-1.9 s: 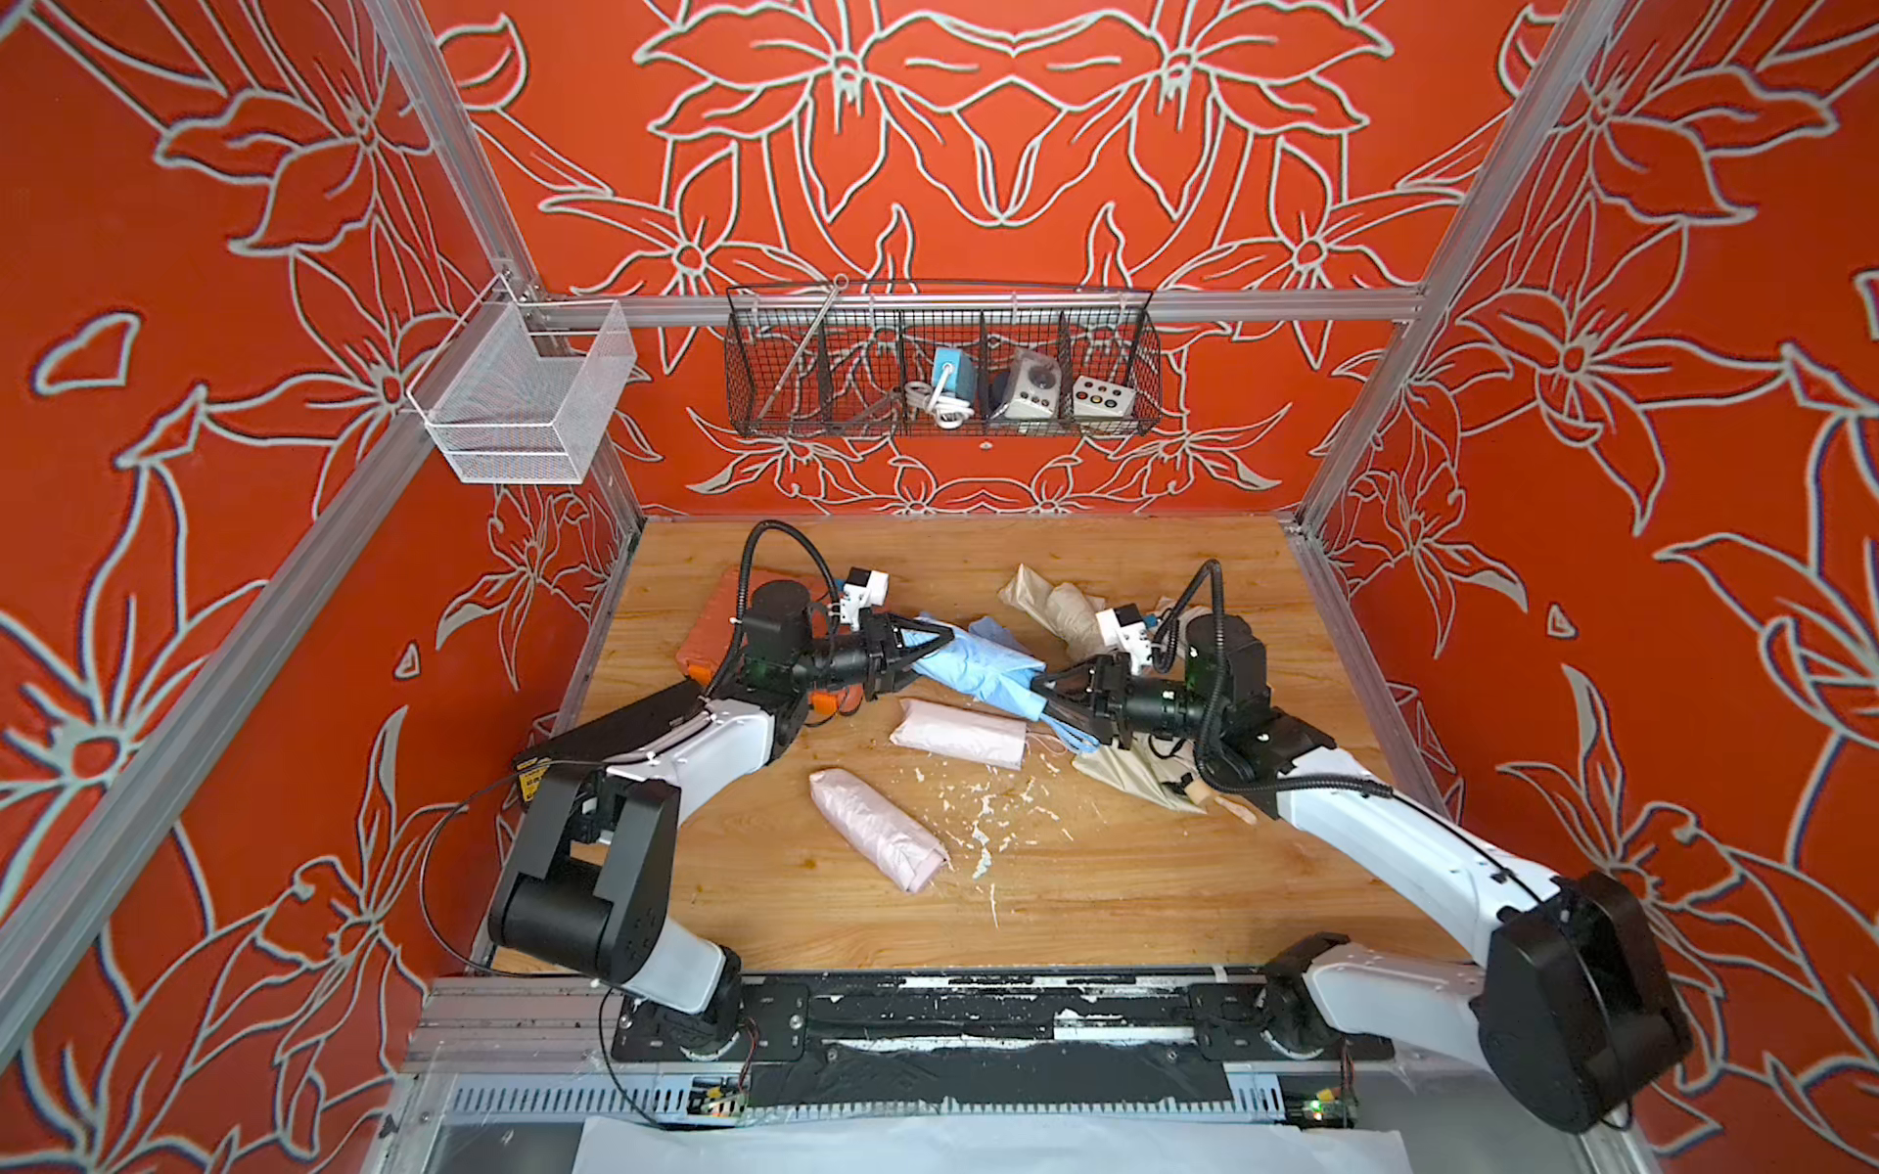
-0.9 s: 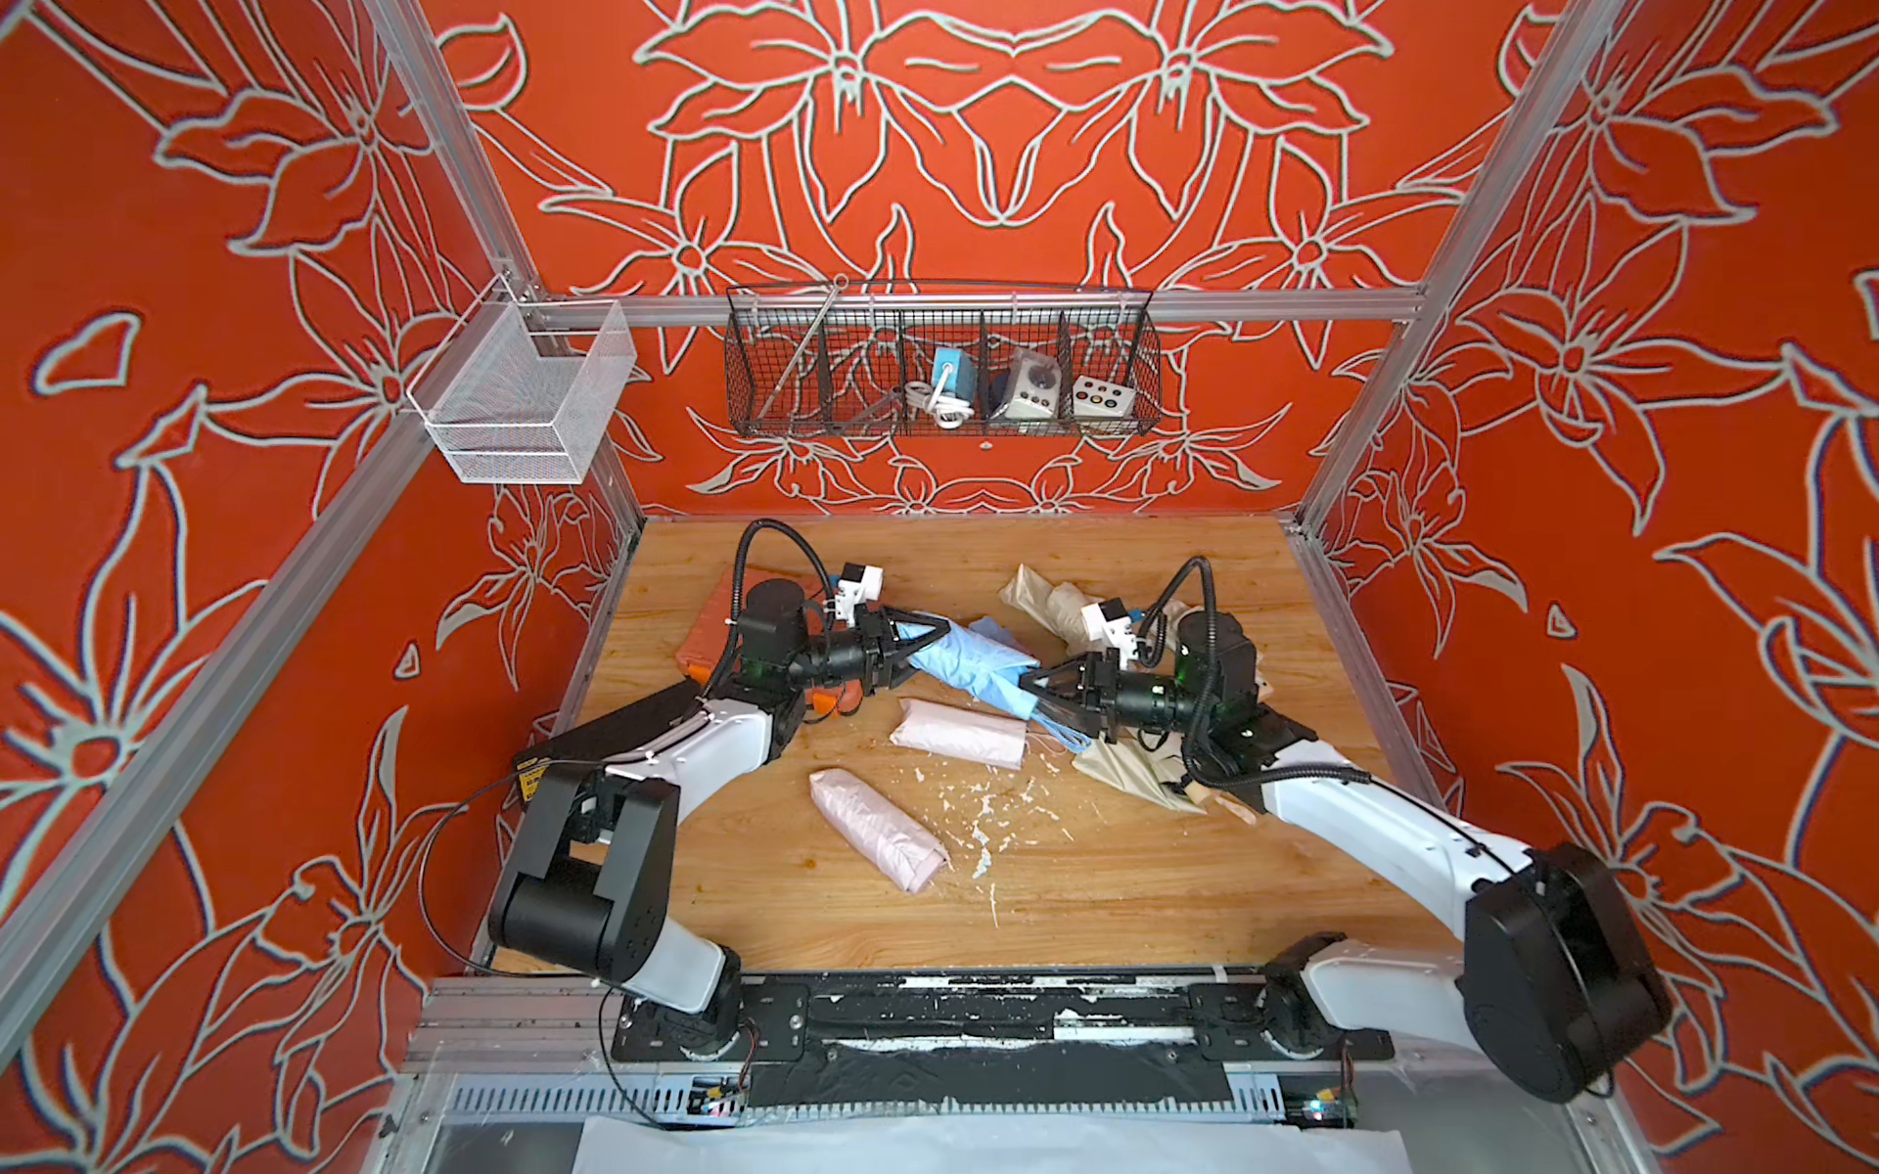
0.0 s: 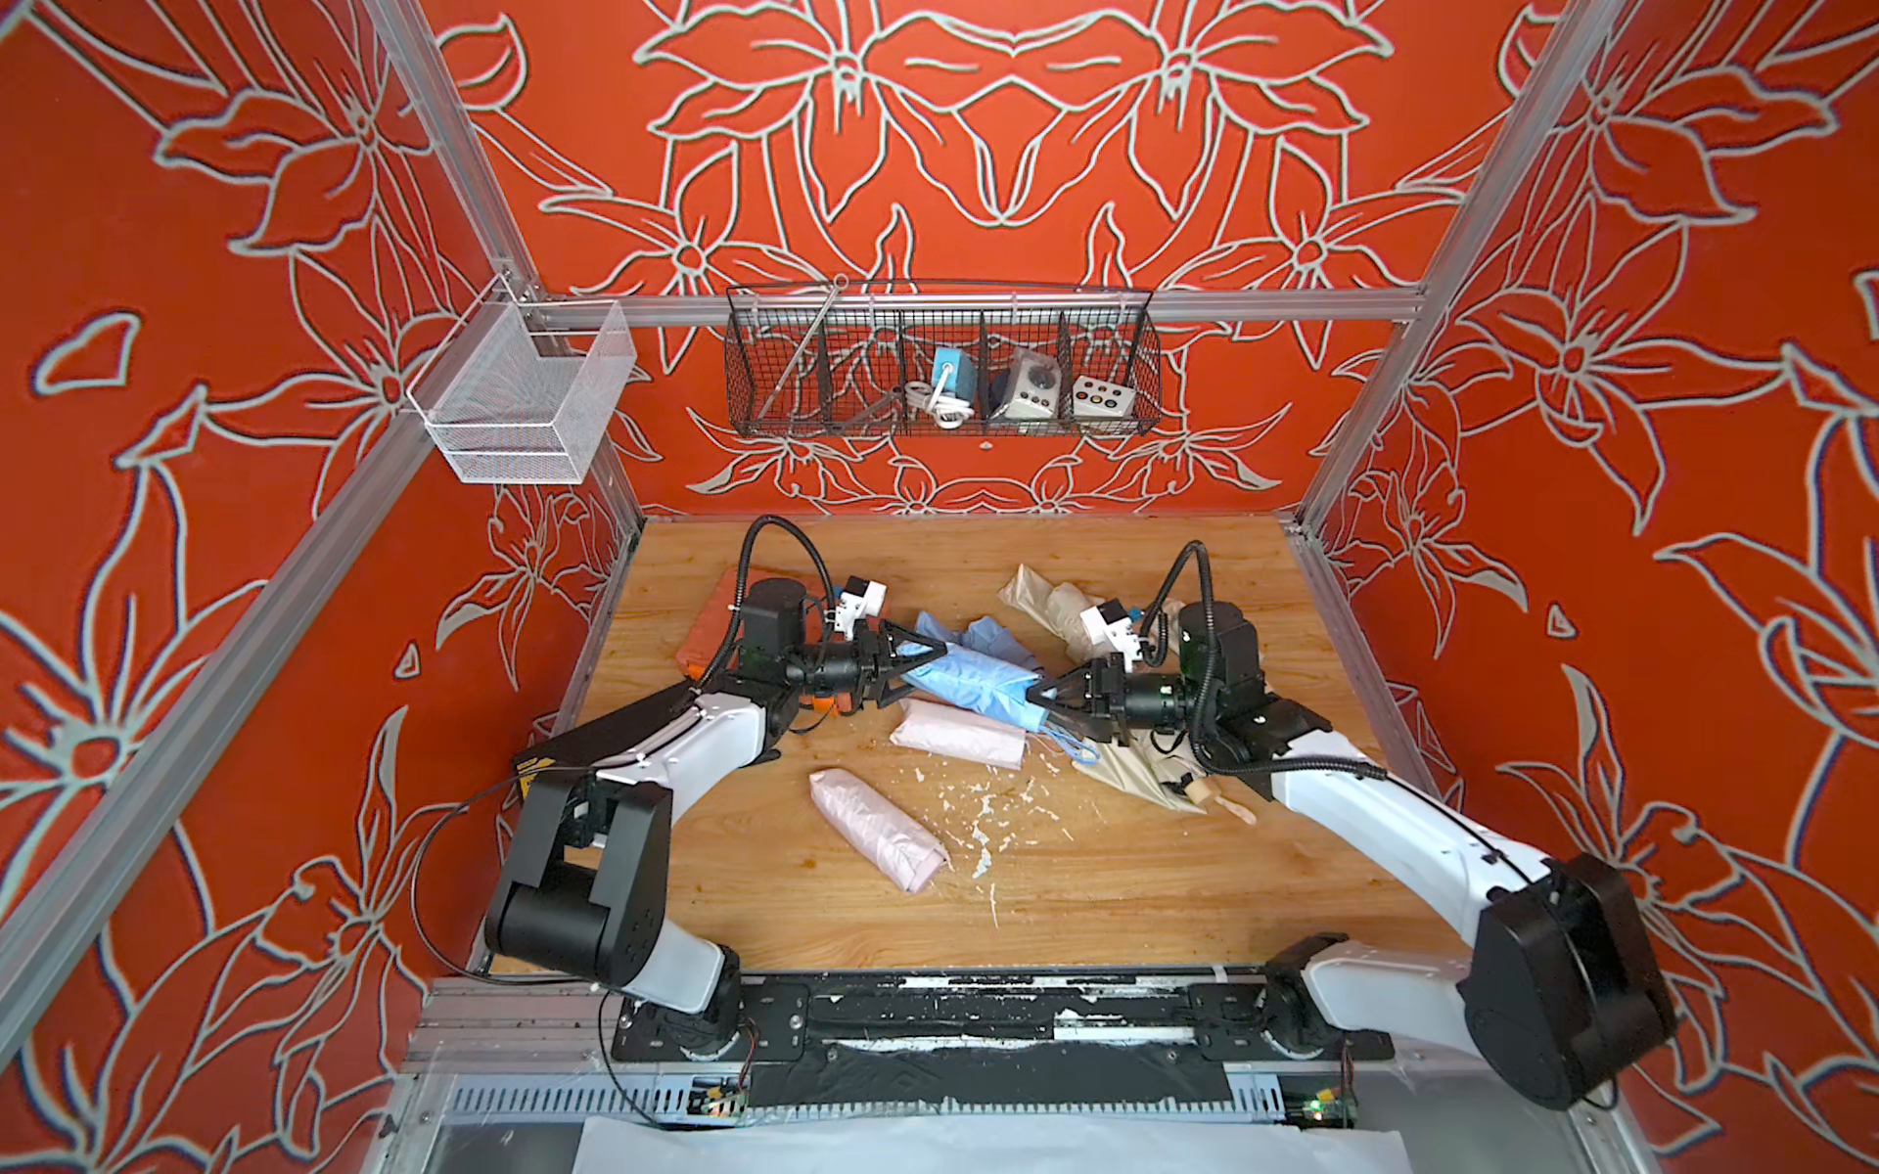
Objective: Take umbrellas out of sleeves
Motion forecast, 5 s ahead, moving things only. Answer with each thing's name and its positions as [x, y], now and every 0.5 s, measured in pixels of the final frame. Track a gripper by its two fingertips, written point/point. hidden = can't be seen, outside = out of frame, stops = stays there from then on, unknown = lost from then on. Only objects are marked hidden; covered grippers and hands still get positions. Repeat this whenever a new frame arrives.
light blue folded umbrella: [981, 684] [988, 686] [992, 687] [994, 687] [995, 687] [1012, 685] [1029, 682] [1060, 681] [1098, 590] [1094, 638] [1079, 732]
light blue umbrella sleeve: [975, 684] [980, 684] [983, 684] [985, 684] [986, 681] [976, 673] [966, 665] [951, 655] [957, 687] [1019, 762] [1055, 835]
robot's left gripper: [935, 672]/[943, 650] [935, 674]/[942, 656] [921, 662]/[928, 645] [920, 665]/[930, 647] [931, 665]/[936, 658] [932, 661]/[933, 660] [903, 650]/[903, 648] [890, 642]/[891, 641] [905, 659]/[906, 658] [977, 724]/[977, 723] [1009, 793]/[1010, 793]
robot's right gripper: [1029, 695]/[1034, 706] [1040, 697]/[1044, 707] [1053, 700]/[1058, 711] [1053, 698]/[1058, 710] [1053, 696]/[1057, 707] [1053, 696]/[1057, 707] [1060, 700]/[1066, 711] [1107, 690]/[1112, 702] [1154, 611]/[1157, 623] [1162, 641]/[1165, 651] [1133, 752]/[1138, 762]

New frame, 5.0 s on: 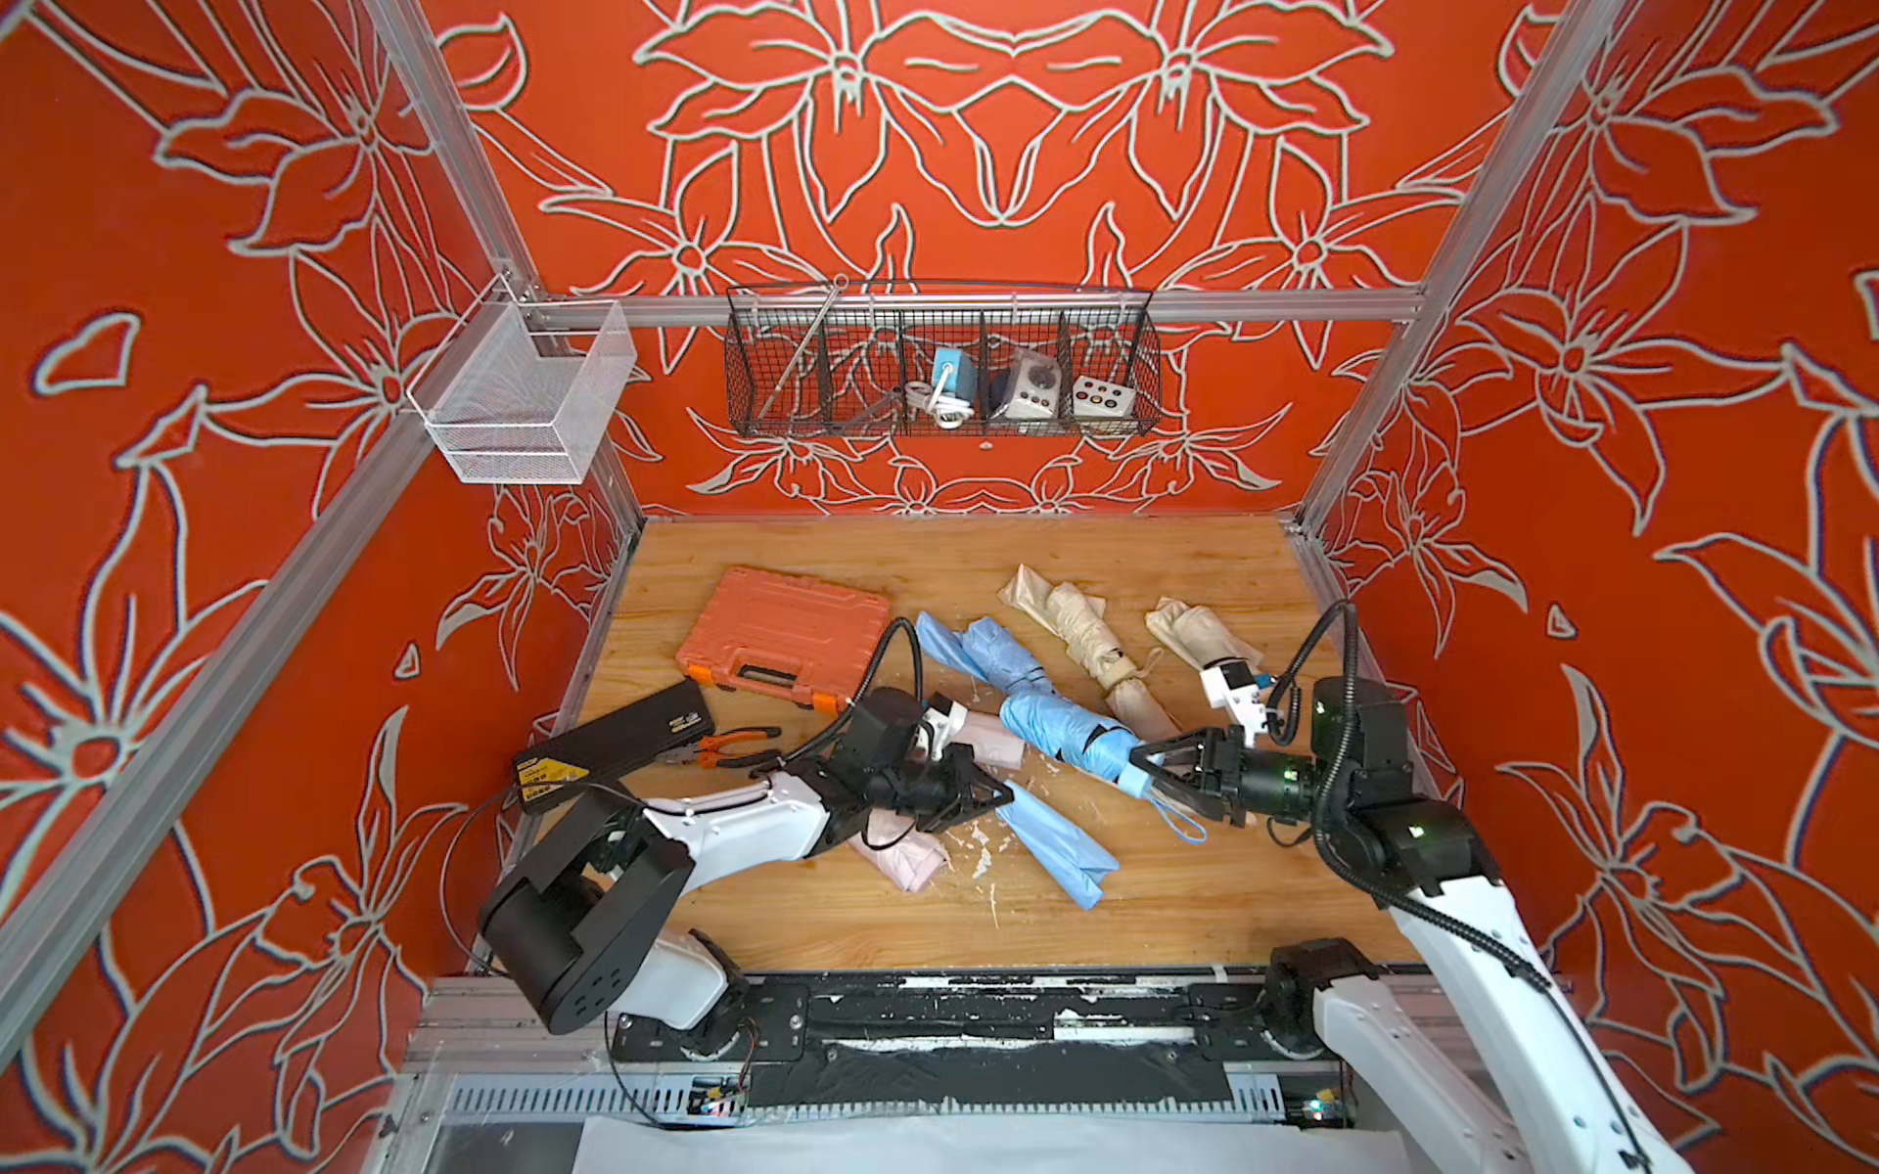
light blue folded umbrella: [1077, 740] [1083, 792] [1084, 829] [1086, 835] stops
robot's left gripper: [1010, 796]/[1011, 796] [1013, 795]/[1014, 794] [1014, 799]/[1015, 798] [1012, 808]/[1014, 807] [1002, 818]/[1004, 817] [999, 825]/[1004, 821] [977, 805]/[1018, 783] [942, 754]/[989, 731] [914, 750]/[967, 738] [892, 748]/[947, 732] [871, 762]/[917, 727]
robot's right gripper: [1133, 755]/[1137, 765] [1133, 804]/[1140, 814] [1130, 844]/[1140, 855] [1131, 846]/[1143, 856] [1132, 869]/[1151, 885] [1142, 833]/[1182, 859] [1156, 789]/[1203, 811] [1144, 760]/[1192, 778] [1104, 681]/[1155, 695] [1048, 687]/[1100, 679] [988, 749]/[1022, 696]

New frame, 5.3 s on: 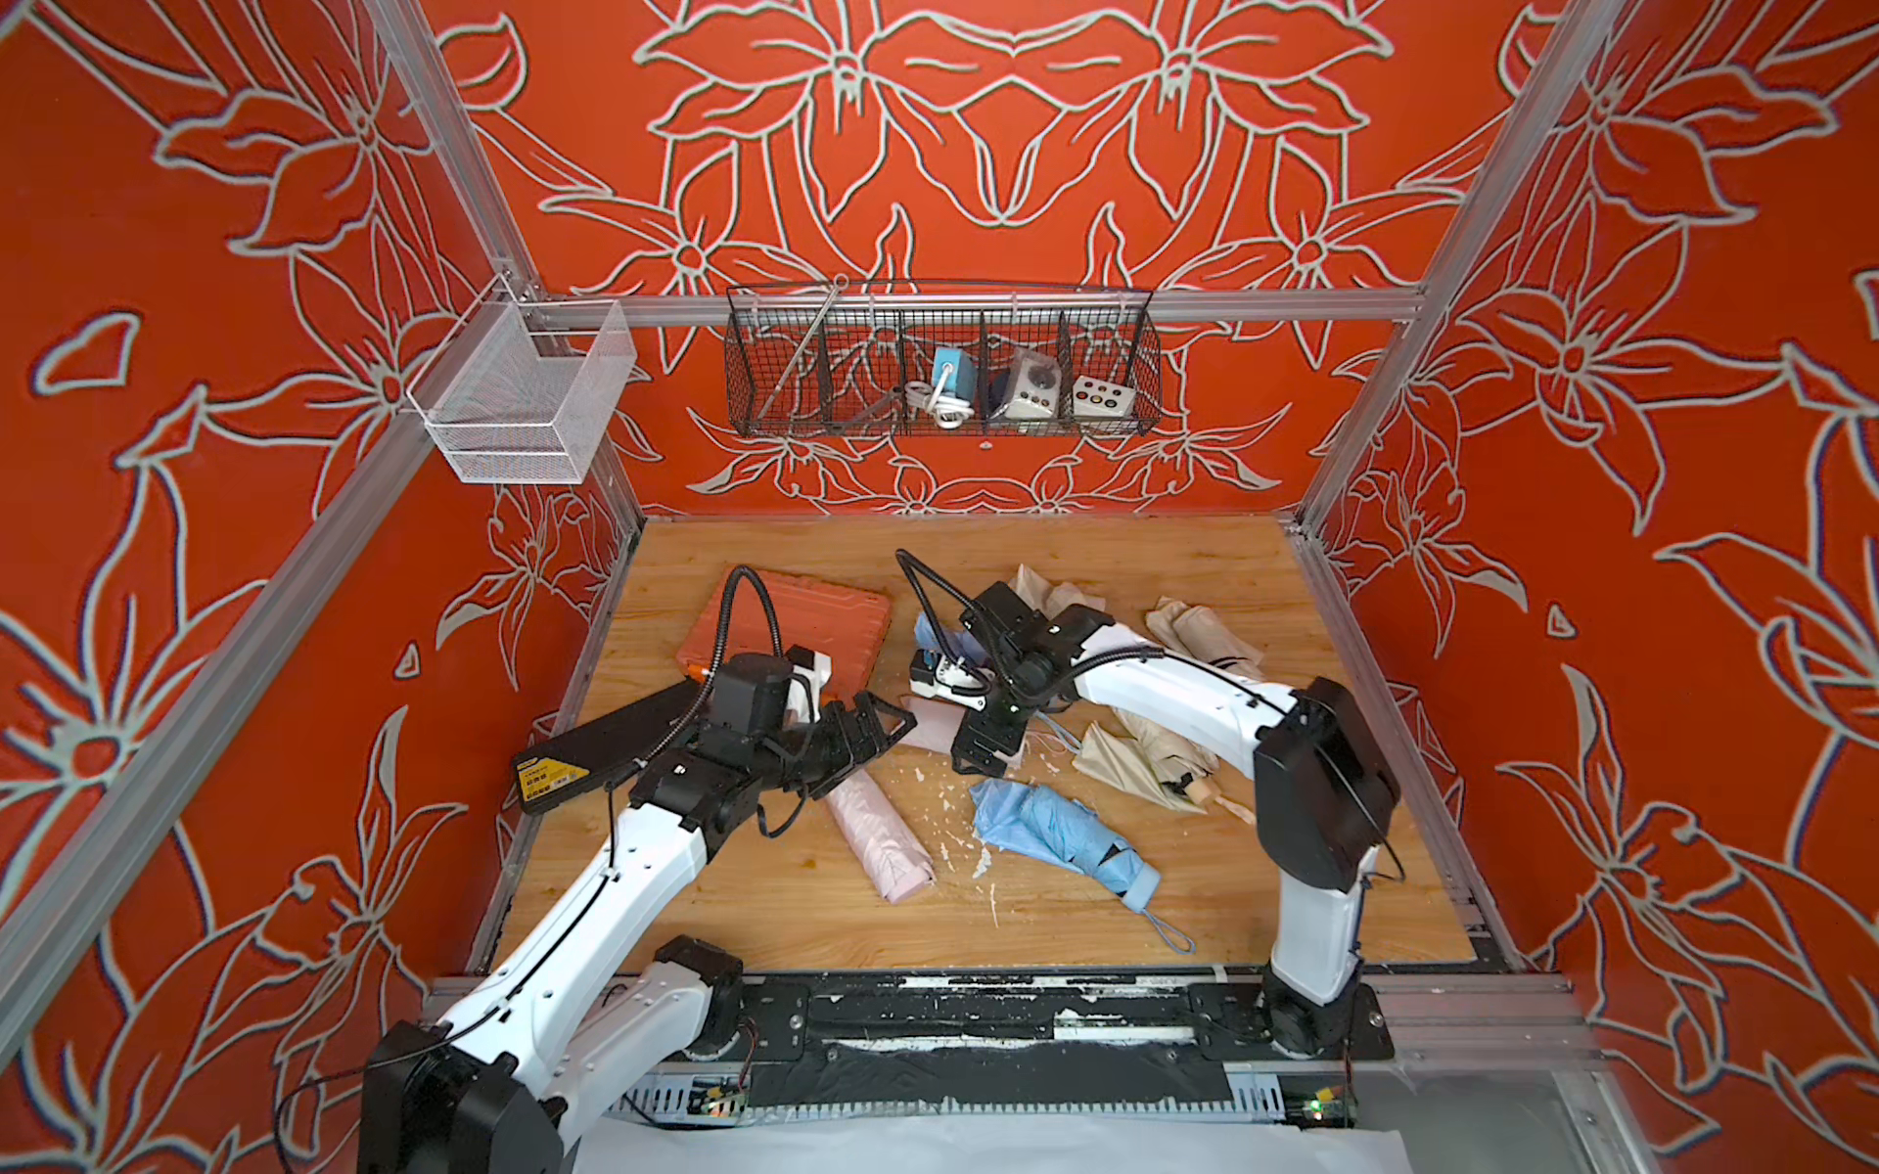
pink umbrella with black strap: [960, 734] [960, 734] [960, 732] [963, 719] [973, 682] [1019, 685] [1072, 722] [1071, 723] [1057, 728] stops
pale pink umbrella sleeve: [960, 734] [960, 734] [960, 732] [963, 719] [973, 682] [1019, 685] [1072, 722] [1071, 723] [1057, 728] stops
robot's left gripper: [867, 755]/[913, 721] [857, 749]/[909, 721] [858, 744]/[913, 720] [857, 741]/[913, 717] [857, 739]/[912, 715] [904, 700]/[953, 680] [973, 705]/[1013, 691] [999, 704]/[1037, 686] [1001, 704]/[1037, 685] [1010, 699]/[1035, 685] [1017, 700]/[1032, 692]
robot's right gripper: [958, 767]/[981, 707] [953, 760]/[975, 707] [962, 756]/[977, 719] [960, 750]/[972, 722] [965, 704]/[981, 679] [1010, 705]/[1030, 681] [1064, 746]/[1085, 720] [1058, 746]/[1079, 721] [1039, 749]/[1059, 723] stops

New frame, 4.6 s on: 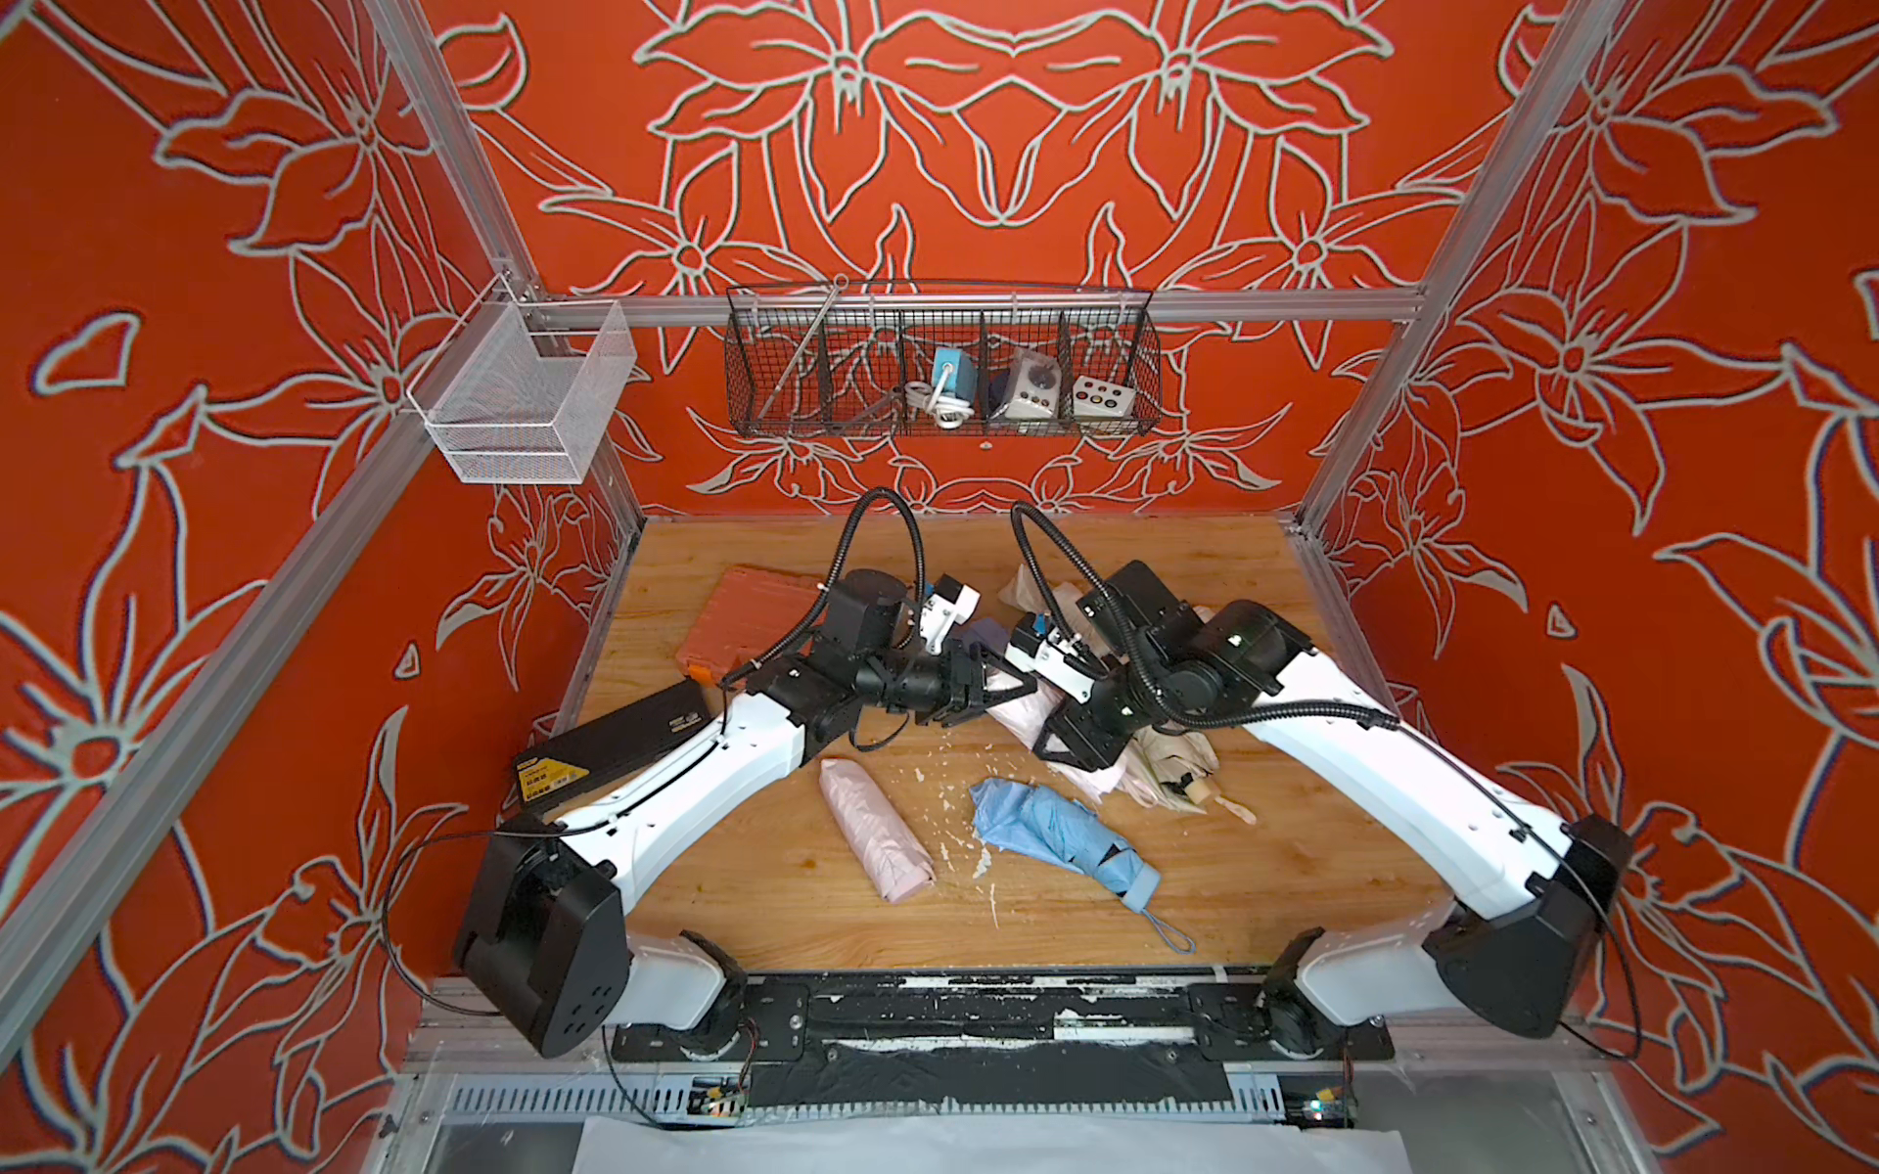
pink umbrella with black strap: [1054, 731] [1054, 734] [1030, 757] [1019, 740] [1013, 736] [1009, 731] [1007, 727] [1007, 720] [1008, 709] [1010, 697] [1010, 693]
pale pink umbrella sleeve: [1054, 731] [1054, 734] [1030, 757] [1019, 740] [1013, 736] [1009, 731] [1007, 727] [1007, 720] [1008, 709] [1010, 697] [1010, 693]
robot's left gripper: [1012, 699]/[1035, 687] [1017, 703]/[1031, 694] [993, 727]/[1006, 718] [982, 714]/[993, 704] [976, 711]/[987, 700] [969, 705]/[978, 694] [963, 701]/[973, 689] [964, 693]/[972, 679] [965, 687]/[970, 673] stops
robot's right gripper: [1037, 753]/[1057, 727] [1040, 755]/[1060, 729] [1035, 758]/[1072, 712] [1060, 729]/[1112, 672] [1107, 649]/[1170, 637] [1108, 634]/[1150, 659] [1103, 668]/[1126, 702] [1106, 697]/[1119, 724] [1103, 705]/[1113, 729] [1094, 703]/[1102, 727] [1086, 701]/[1093, 725]

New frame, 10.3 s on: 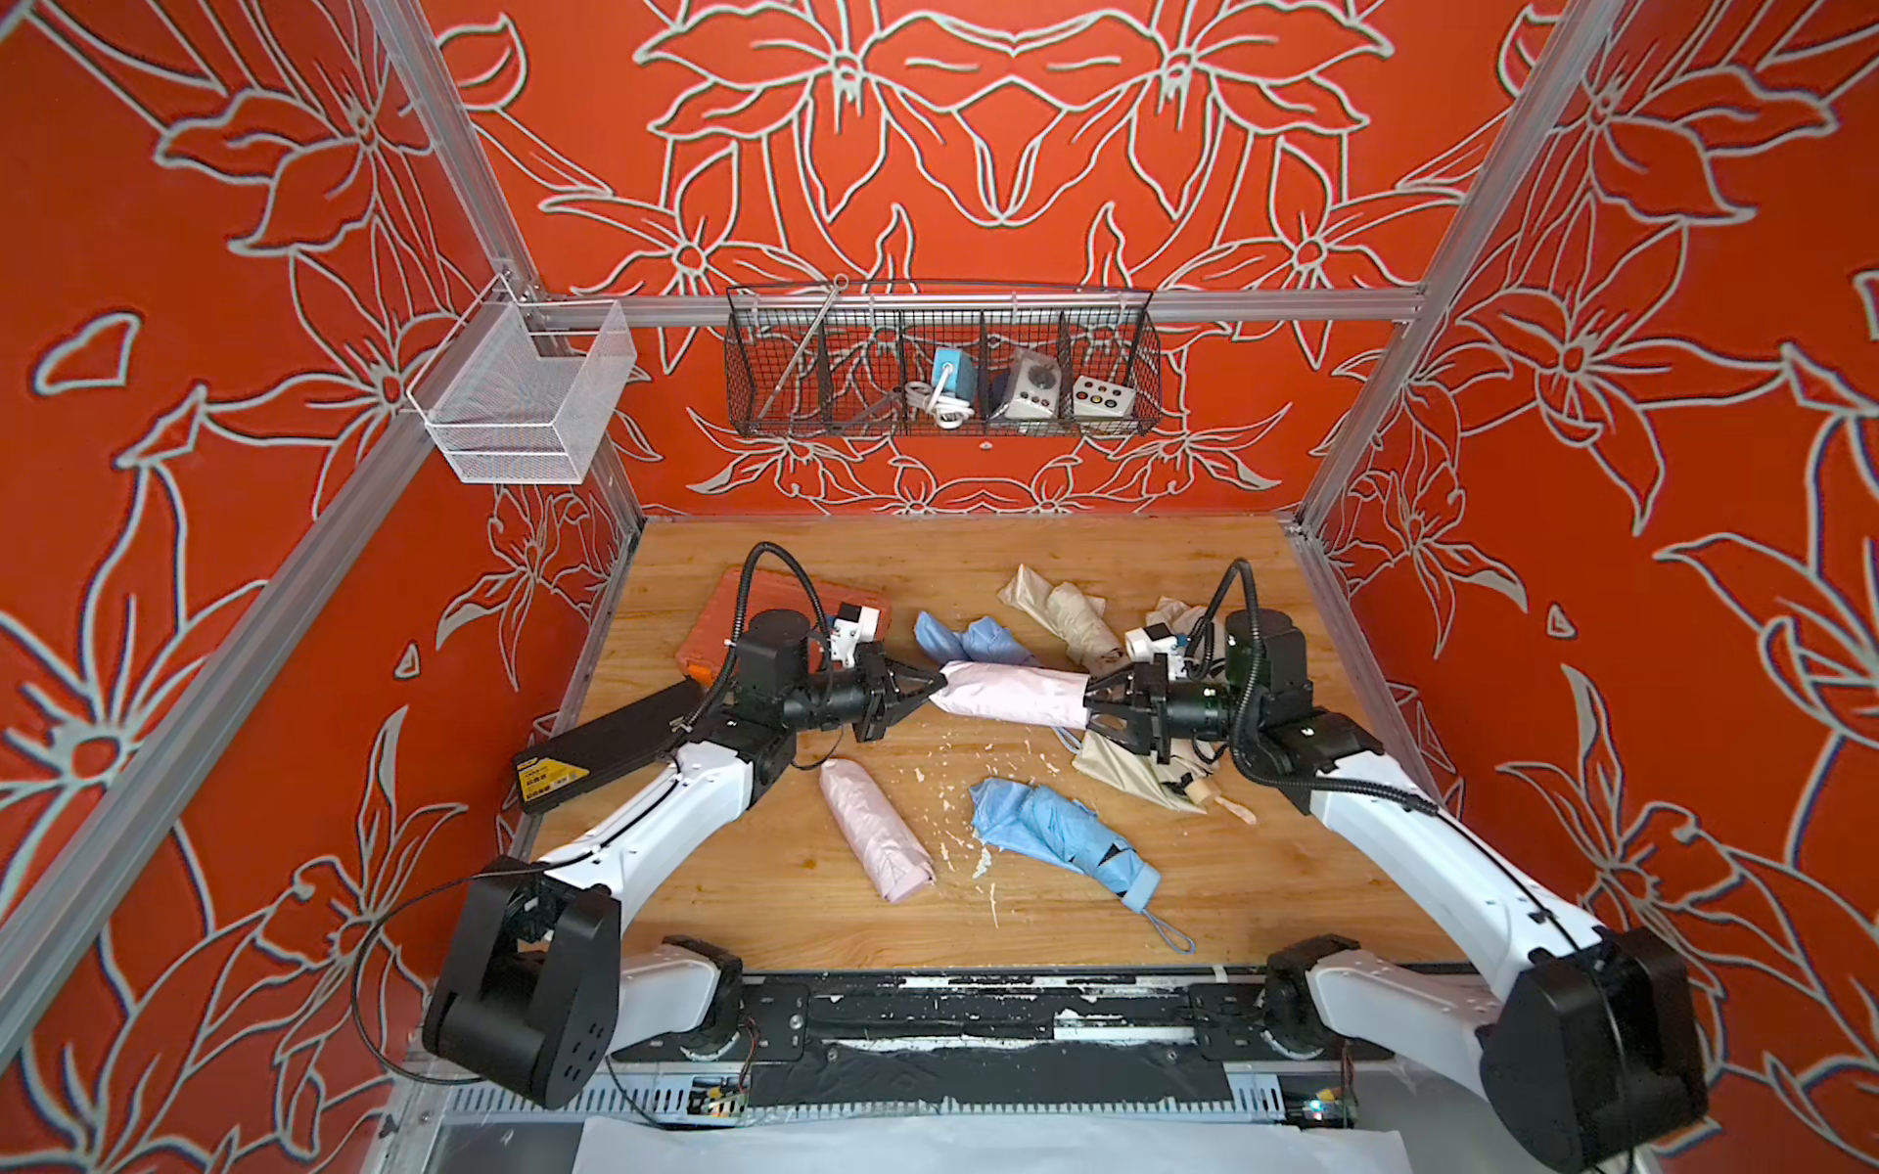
pink umbrella with black strap: [1016, 696] [1016, 699] [1022, 693] [1036, 690] [1060, 666] [1059, 658] [1031, 660] [1002, 669] [966, 669] [936, 681] [936, 681]
pale pink umbrella sleeve: [1010, 696] [998, 696] [983, 690] [957, 690] [918, 720] [915, 730] [914, 737] [907, 751] stops
robot's left gripper: [943, 682]/[944, 681] [931, 680]/[931, 679] [916, 678]/[917, 676] [888, 686]/[888, 685] [860, 694]/[861, 692] [863, 700]/[864, 698] [858, 713]/[870, 696] [846, 723]/[872, 691] [828, 716]/[860, 683] [828, 773]/[861, 739] [833, 775]/[864, 740]
robot's right gripper: [1067, 697]/[1071, 714] [1071, 697]/[1075, 715] [1078, 690]/[1083, 707] [1089, 693]/[1095, 709] [1109, 669]/[1116, 685] [1106, 658]/[1111, 675] [1071, 658]/[1077, 675] [1042, 660]/[1049, 676] [997, 655]/[1005, 670] [970, 670]/[979, 684] [966, 673]/[974, 686]

